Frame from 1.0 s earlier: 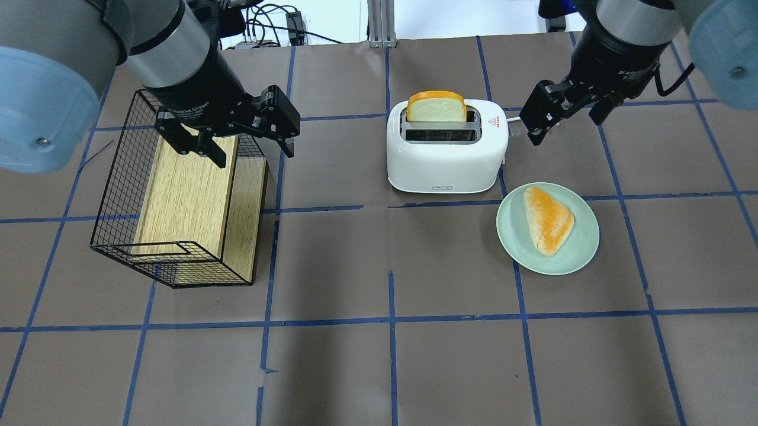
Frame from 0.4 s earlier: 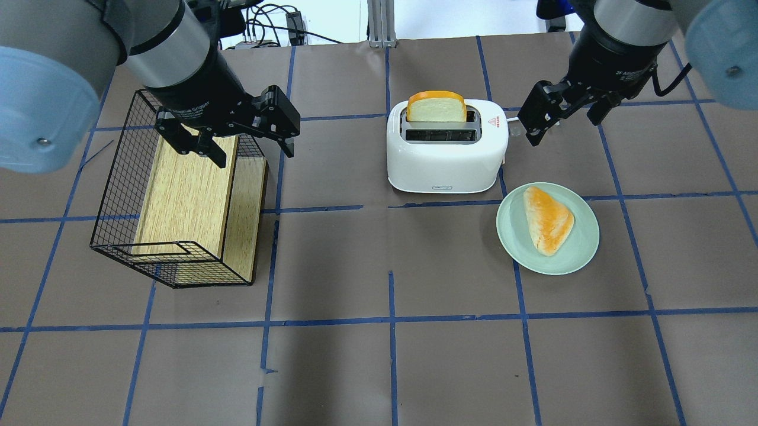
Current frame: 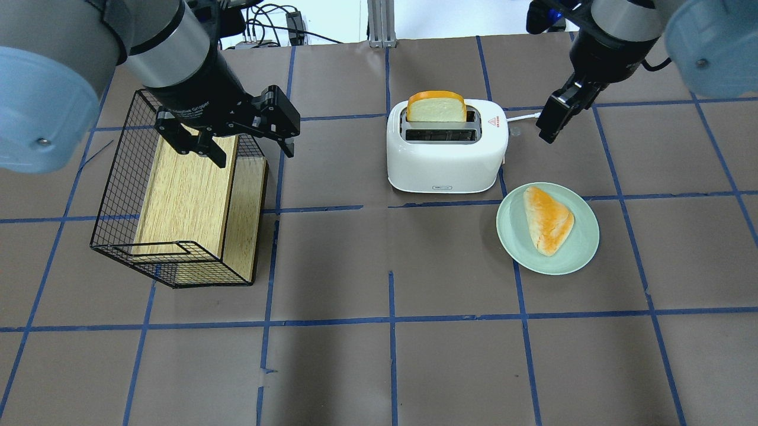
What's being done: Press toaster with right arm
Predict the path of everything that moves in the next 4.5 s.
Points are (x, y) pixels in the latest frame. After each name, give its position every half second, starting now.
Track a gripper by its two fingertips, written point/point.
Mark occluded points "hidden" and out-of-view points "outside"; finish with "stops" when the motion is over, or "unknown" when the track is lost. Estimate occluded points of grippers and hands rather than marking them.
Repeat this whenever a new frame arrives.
right gripper: (547, 141)/(552, 137) (562, 118)/(572, 117) (538, 118)/(549, 119) (526, 128)/(537, 128) (518, 139)/(529, 138) (516, 145)/(527, 144) (515, 147)/(526, 146) (518, 137)/(528, 136) (531, 141)/(550, 134) (558, 151)/(622, 131)

